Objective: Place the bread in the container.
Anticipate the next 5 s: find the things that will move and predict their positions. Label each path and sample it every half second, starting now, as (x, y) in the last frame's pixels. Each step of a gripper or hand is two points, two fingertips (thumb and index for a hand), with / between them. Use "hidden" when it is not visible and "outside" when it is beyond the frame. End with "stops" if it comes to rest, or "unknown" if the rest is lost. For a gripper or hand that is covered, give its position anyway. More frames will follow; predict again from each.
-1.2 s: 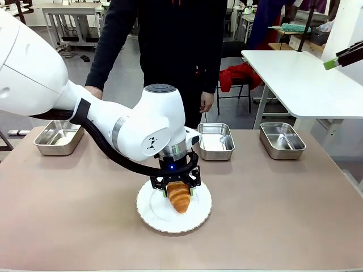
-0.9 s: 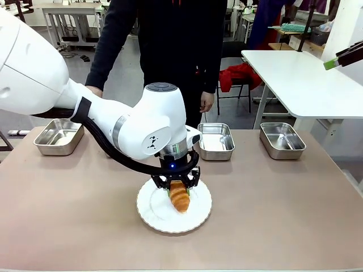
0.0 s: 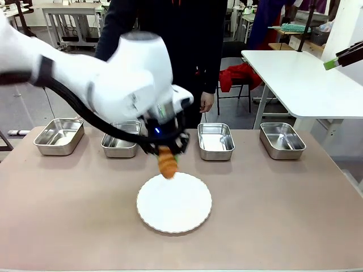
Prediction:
golden croissant: (167, 160) (113, 126) (93, 117) (72, 108) (57, 112) (47, 124) (50, 125) (49, 124) (55, 128) (58, 132) (62, 135)
robot's left gripper: (179, 165)/(165, 165) (125, 128)/(111, 127) (118, 129)/(105, 127) (104, 116)/(91, 114) (60, 111)/(48, 108) (56, 126)/(46, 124) (59, 126)/(48, 124) (57, 127)/(48, 125) (63, 130)/(55, 129) (67, 130)/(53, 128) (70, 129)/(55, 127)

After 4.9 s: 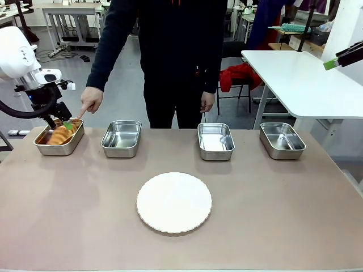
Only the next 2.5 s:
hand on the left: (89, 110)/(77, 118) (89, 110)/(77, 118) (88, 110)/(74, 117) (118, 111)/(114, 117) (145, 110)/(146, 116) (146, 109)/(146, 116)
robot's left gripper: (69, 130)/(55, 128) (70, 129)/(55, 127) (70, 129)/(55, 127) (72, 117)/(54, 112) (69, 131)/(45, 126) (56, 144)/(29, 140)

